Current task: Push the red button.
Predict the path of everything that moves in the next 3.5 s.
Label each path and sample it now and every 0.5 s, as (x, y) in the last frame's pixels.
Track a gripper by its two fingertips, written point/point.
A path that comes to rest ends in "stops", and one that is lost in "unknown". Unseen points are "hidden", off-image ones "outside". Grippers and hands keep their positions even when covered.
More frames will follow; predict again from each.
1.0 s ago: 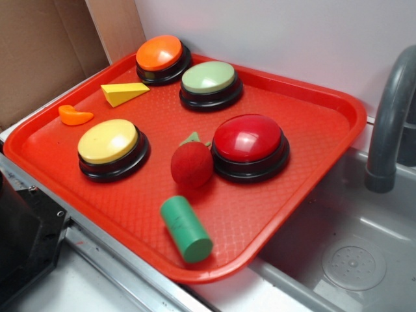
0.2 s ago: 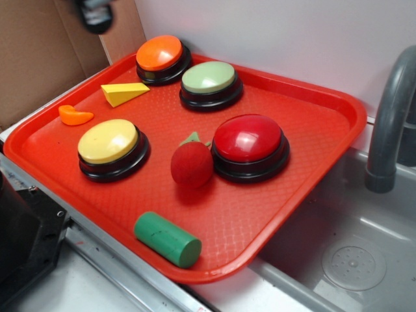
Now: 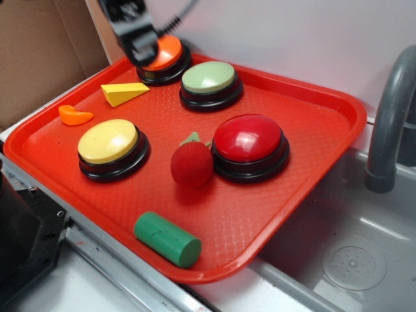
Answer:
robot's right gripper: (125, 23)/(144, 54) (190, 95)/(211, 124) (232, 111)/(255, 138) (226, 108)/(245, 137) (157, 49)/(174, 69) (131, 46)/(150, 62) (108, 39)/(132, 53) (87, 27)/(116, 41)

